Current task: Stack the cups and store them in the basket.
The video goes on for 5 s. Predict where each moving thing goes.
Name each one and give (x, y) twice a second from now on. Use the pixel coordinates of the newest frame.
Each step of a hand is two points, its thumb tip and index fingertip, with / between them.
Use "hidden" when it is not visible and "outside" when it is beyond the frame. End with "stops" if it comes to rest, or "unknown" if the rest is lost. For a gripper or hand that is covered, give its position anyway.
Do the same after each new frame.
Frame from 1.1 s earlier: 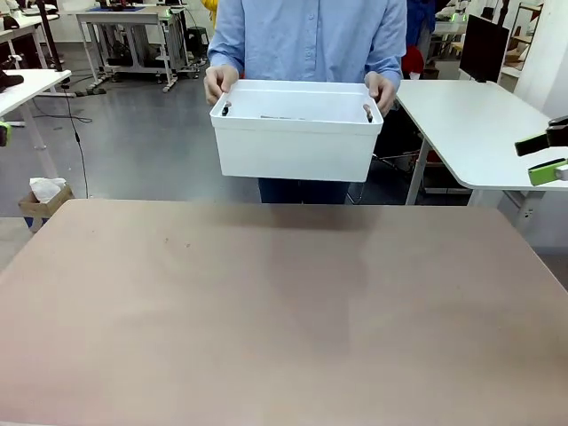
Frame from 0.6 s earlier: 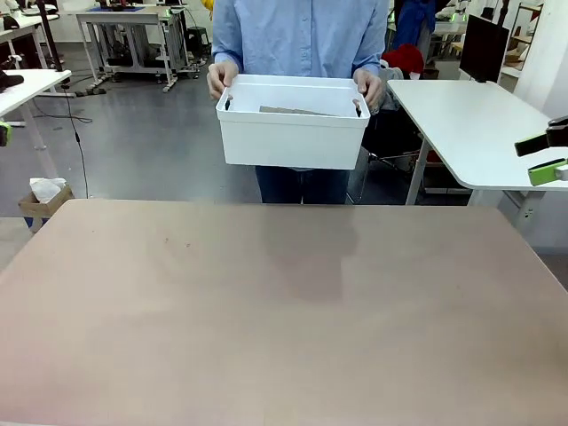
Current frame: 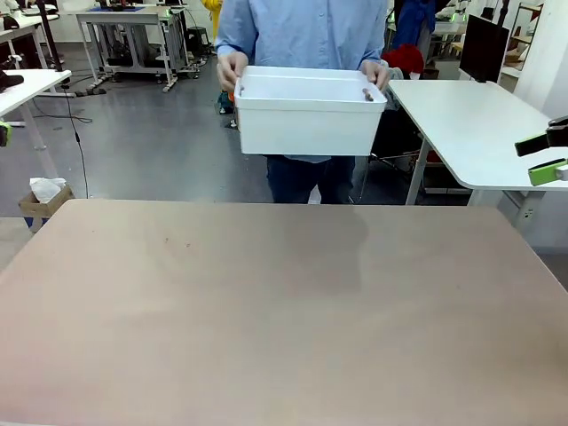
white plastic basket: (310, 110) (401, 92) (453, 75) (469, 76) (486, 99) (491, 107) stops
hand on the left: (239, 74)/(235, 84) (353, 71)/(352, 80) (451, 66)/(445, 73) (486, 67)/(483, 75) (506, 91)/(503, 99) (511, 103)/(509, 111) (474, 114)/(470, 122) (411, 146)/(405, 153) (374, 163)/(368, 169) (362, 162)/(356, 168) (356, 162)/(350, 169)
hand on the right: (372, 80)/(378, 88) (431, 53)/(441, 55) (450, 37)/(458, 39) (444, 42)/(450, 43) (458, 67)/(463, 69) (464, 75)/(470, 77) outside outside outside outside outside

